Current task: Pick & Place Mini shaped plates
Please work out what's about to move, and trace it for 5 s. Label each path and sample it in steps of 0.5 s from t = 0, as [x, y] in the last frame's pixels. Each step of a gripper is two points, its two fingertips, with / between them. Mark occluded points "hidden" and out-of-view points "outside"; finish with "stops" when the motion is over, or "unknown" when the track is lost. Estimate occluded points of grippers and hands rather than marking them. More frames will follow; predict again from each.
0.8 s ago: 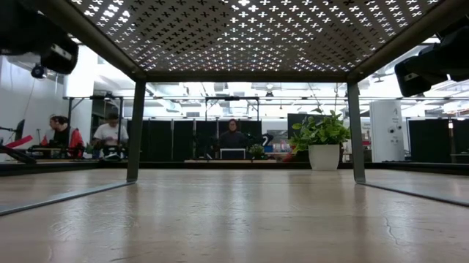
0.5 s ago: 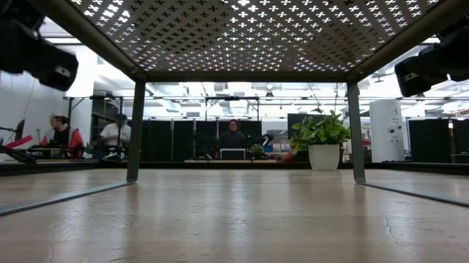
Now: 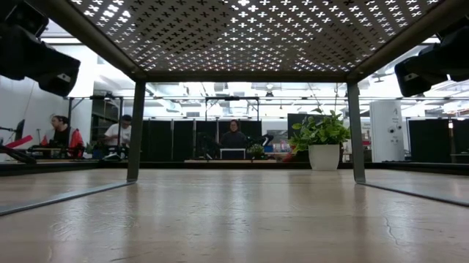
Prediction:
robot's left gripper: [75, 59]/[75, 59] [76, 53]/[76, 53] [78, 45]/[78, 45] [81, 48]/[81, 48] stops
robot's right gripper: [406, 66]/[405, 66] [402, 60]/[402, 60] [400, 47]/[399, 47] stops

